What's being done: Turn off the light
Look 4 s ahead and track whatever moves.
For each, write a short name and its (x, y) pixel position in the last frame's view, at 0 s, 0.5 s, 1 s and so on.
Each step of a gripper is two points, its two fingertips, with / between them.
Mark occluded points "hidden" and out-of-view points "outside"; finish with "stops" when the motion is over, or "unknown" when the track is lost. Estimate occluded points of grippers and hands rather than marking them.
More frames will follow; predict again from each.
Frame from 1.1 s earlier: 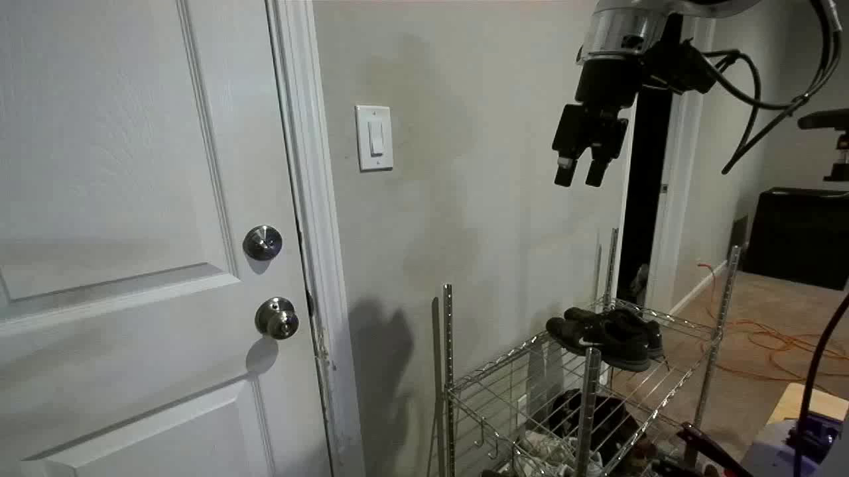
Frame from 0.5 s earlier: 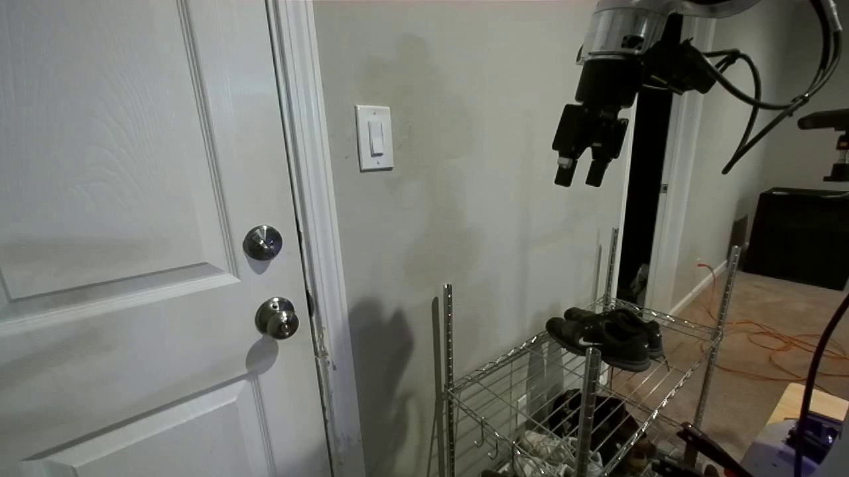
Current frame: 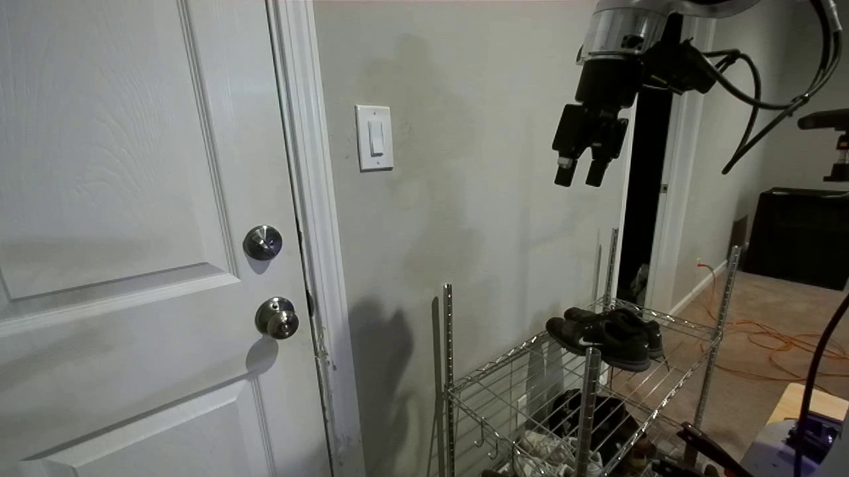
black robot gripper: (561, 184)/(593, 184) (508, 175)/(541, 175) (455, 166)/(489, 166) (413, 159)/(446, 159) (413, 162)/(442, 161) (412, 162)/(432, 161) (402, 162)/(410, 162) (386, 159)/(390, 160) (378, 152)/(381, 154)

